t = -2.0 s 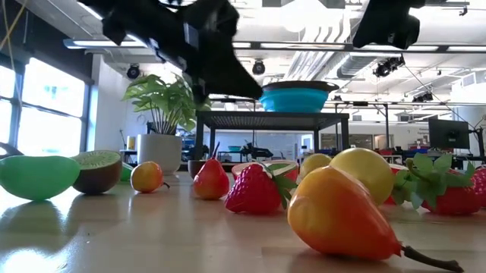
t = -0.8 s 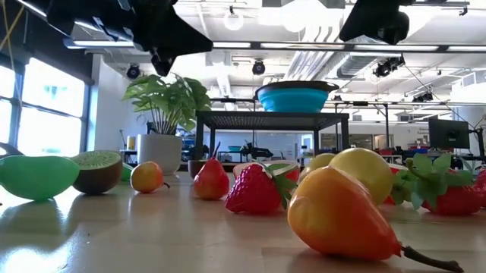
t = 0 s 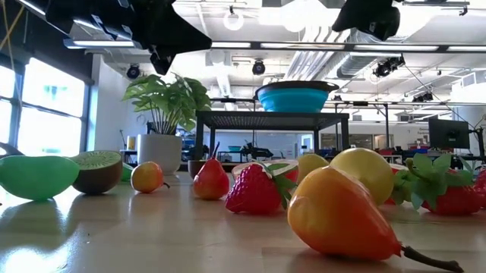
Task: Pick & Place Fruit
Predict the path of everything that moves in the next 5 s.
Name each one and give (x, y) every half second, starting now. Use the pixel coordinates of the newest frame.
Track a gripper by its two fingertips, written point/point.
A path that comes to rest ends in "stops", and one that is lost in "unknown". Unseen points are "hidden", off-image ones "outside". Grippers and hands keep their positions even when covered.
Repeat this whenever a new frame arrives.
small yellow lemon: (312, 168) (317, 167) (321, 167) (323, 168) (317, 167) (309, 167) (308, 168) (315, 168) (322, 168) stops
robot's left gripper: (212, 43)/(212, 43) (212, 43)/(212, 43) (211, 40)/(211, 40) (201, 29)/(201, 29) (199, 34)/(199, 34) (199, 35)/(199, 35) (199, 35)/(199, 35) (198, 36)/(198, 36) stops
robot's right gripper: (334, 30)/(334, 30) (326, 15)/(326, 18) (328, 13)/(321, 40) (318, 85)/(319, 104) (326, 132)/(320, 139) (320, 142)/(309, 143) (287, 134)/(297, 146) (289, 150)/(310, 158) (306, 174)/(328, 176) (307, 174)/(328, 177) (326, 179)/(340, 180)

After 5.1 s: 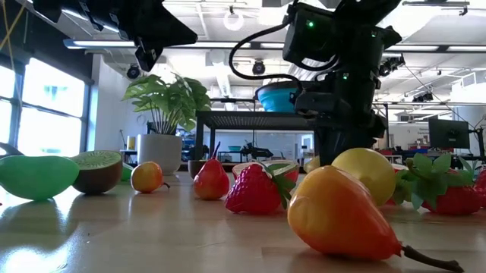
robot's right gripper: (326, 179)/(340, 180) (321, 178)/(335, 177) (317, 177)/(331, 177) (318, 177)/(331, 177) (318, 177)/(331, 177) (318, 177)/(331, 177) (319, 177)/(331, 177) (320, 177)/(332, 178) (320, 177)/(332, 178) (315, 176)/(327, 178) (311, 172)/(323, 175)

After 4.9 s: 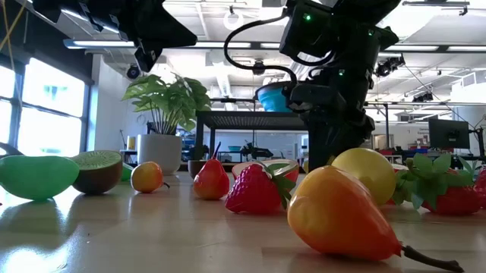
small yellow lemon: (321, 168) (316, 159) (293, 122) (278, 76) (272, 46) (277, 32) (283, 43) (283, 61) hidden hidden hidden
robot's left gripper: (197, 40)/(197, 40) (197, 40)/(197, 40) (197, 41)/(197, 41) (198, 41)/(198, 41) (197, 42)/(197, 42) (197, 46)/(197, 46) (196, 49)/(196, 49) stops
robot's right gripper: (313, 174)/(326, 177) (304, 163)/(317, 168) (277, 119)/(291, 131) (262, 69)/(274, 87) (258, 34)/(268, 53) (268, 24)/(278, 39) (277, 35)/(287, 44) (277, 76)/(287, 80) (289, 92)/(299, 94) stops

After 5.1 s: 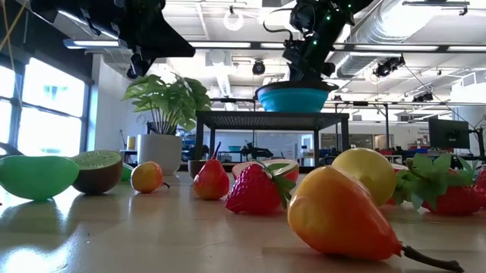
robot's left gripper: (195, 52)/(195, 52) (195, 52)/(195, 52) (195, 52)/(195, 52) (195, 52)/(195, 52) (195, 53)/(195, 53) (193, 56)/(193, 56) (189, 63)/(189, 63) stops
robot's right gripper: (291, 93)/(300, 95) (287, 91)/(297, 92) (285, 89)/(294, 90) (280, 66)/(290, 70) (279, 26)/(287, 35) (295, 16)/(299, 22) outside outside outside outside outside/(404, 1)

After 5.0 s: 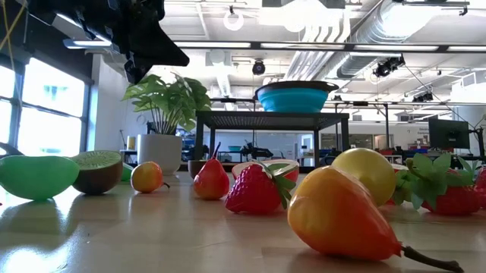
red strawberry: (482, 187) (482, 187) (482, 187) (482, 187) (483, 188) (484, 188) (484, 185) hidden (450, 97) (359, 31) (308, 4)
robot's right gripper: outside/(404, 1) (420, 28)/(402, 53) (452, 103)/(429, 117) (463, 156)/(438, 164) (462, 185)/(438, 189) (457, 190)/(442, 193) (453, 192)/(453, 192) (459, 177)/(459, 177) (399, 98)/(399, 98) (323, 24)/(323, 24) outside

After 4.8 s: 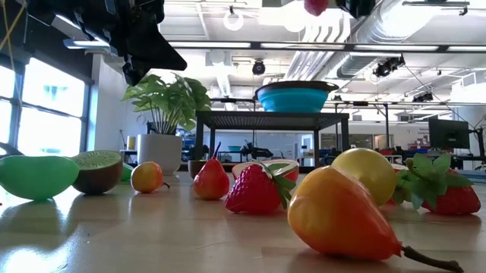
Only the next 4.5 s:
red strawberry: (316, 3) (295, 6) (289, 36) hidden hidden hidden hidden hidden hidden hidden
robot's right gripper: outside (282, 0)/(282, 0) (281, 30)/(281, 30) (297, 51)/(297, 51) (298, 80)/(298, 80) (297, 91)/(297, 91) (293, 91)/(298, 92) (289, 61)/(294, 64) (280, 32)/(280, 32) outside

